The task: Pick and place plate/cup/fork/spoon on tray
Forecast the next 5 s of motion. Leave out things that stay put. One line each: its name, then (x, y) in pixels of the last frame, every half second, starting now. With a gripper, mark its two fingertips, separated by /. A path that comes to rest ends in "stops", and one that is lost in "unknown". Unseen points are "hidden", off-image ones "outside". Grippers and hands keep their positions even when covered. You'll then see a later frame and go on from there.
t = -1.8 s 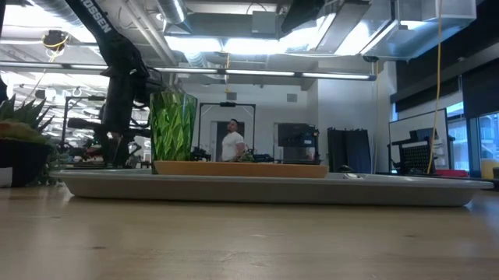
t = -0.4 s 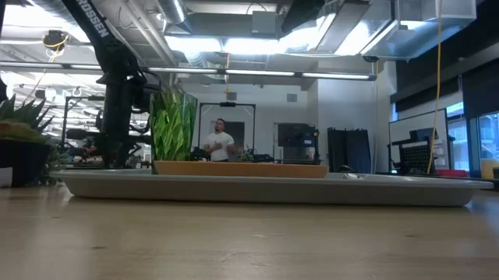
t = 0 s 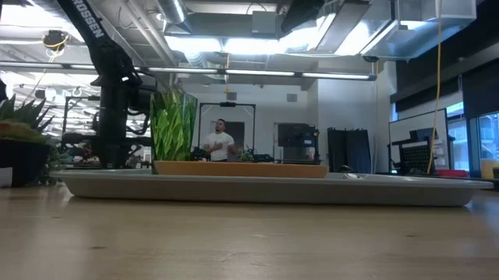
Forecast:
fork with peach handle: hidden hidden hidden hidden (104, 168) (103, 154) (114, 133) (154, 110) (200, 87) (246, 64) (304, 71)
robot's left gripper: (103, 180)/(108, 180) (105, 180)/(106, 180) (116, 173)/(117, 173) (116, 172)/(118, 172) (112, 172)/(113, 172) (115, 156)/(117, 156) (112, 134)/(114, 134) (150, 81)/(151, 81) (194, 54)/(195, 53) (254, 57)/(255, 56) (308, 71)/(310, 70)
robot's right gripper: (282, 29)/(282, 32) (281, 29)/(282, 31) (281, 29)/(282, 31) (281, 29)/(282, 31) (294, 33)/(295, 35) (328, 30)/(329, 32) (346, 43)/(346, 47) (359, 57)/(359, 60) (362, 72)/(363, 75) (362, 72)/(363, 75) (370, 66)/(370, 69)

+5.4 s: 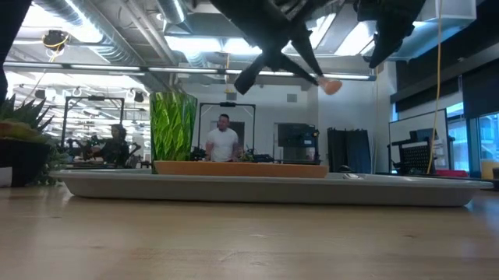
fork with peach handle: (326, 83) (332, 103) (338, 130) (342, 149) (340, 156) hidden hidden hidden hidden hidden hidden
robot's left gripper: (320, 81)/(321, 80) (323, 99)/(324, 98) (334, 123)/(335, 122) (337, 141)/(339, 140) (336, 155)/(337, 154) (330, 165)/(332, 164) (330, 169)/(335, 165) (344, 145)/(349, 141) (336, 52)/(341, 49) (238, 31)/(238, 30) (179, 8)/(179, 8)
robot's right gripper: (371, 65)/(371, 68) (369, 64)/(369, 67) (369, 64)/(369, 67) (369, 64)/(369, 67) (369, 64)/(368, 67) (369, 64)/(368, 67) (369, 64)/(368, 67) (369, 64)/(369, 67) (372, 62)/(372, 65) (396, 66)/(396, 66) (408, 63)/(408, 63)

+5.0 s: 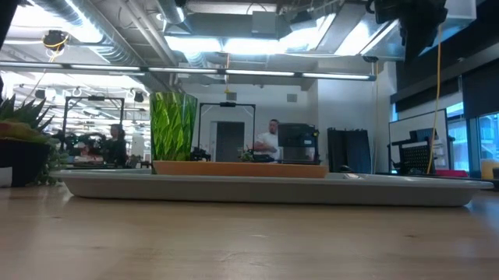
robot's left gripper: (179, 8)/(179, 8) (117, 10)/(117, 10) (120, 18)/(120, 18) outside outside outside outside outside outside (78, 25)/(78, 25) (79, 26)/(79, 26)
robot's right gripper: (408, 63)/(408, 63) (415, 73)/(415, 73) outside outside outside outside outside (440, 4)/(440, 4) (434, 49)/(434, 49) stops

